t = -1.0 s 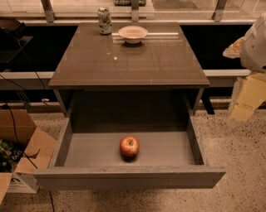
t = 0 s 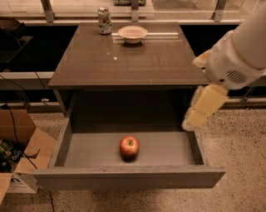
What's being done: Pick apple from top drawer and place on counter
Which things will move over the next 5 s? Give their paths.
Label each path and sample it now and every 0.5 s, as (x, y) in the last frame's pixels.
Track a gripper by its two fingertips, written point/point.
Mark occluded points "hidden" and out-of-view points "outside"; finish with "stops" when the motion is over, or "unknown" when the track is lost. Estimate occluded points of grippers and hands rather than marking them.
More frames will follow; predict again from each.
robot gripper: (187, 127)/(194, 62) (174, 135)/(182, 72) (160, 143)/(170, 83) (150, 150)/(160, 92) (146, 154)/(155, 99) (136, 159)/(146, 108) (124, 158)/(138, 113) (123, 156)/(137, 116) (125, 158)/(139, 121) (124, 159)/(137, 127) (122, 157)/(132, 134)

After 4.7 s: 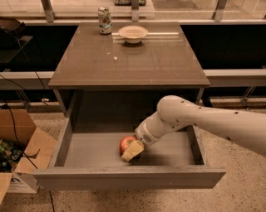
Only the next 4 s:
red apple: (129, 146) (128, 144) (132, 131) (139, 114) (147, 91) (149, 72) (146, 62) (144, 59) (143, 61)
robot gripper: (124, 159)/(135, 131) (122, 156)/(131, 135) (126, 143)/(134, 125) (134, 126)/(141, 107) (143, 104)/(150, 84) (144, 84)/(151, 66) (142, 73)/(148, 56) (139, 70)/(147, 51) (138, 72)/(149, 46)

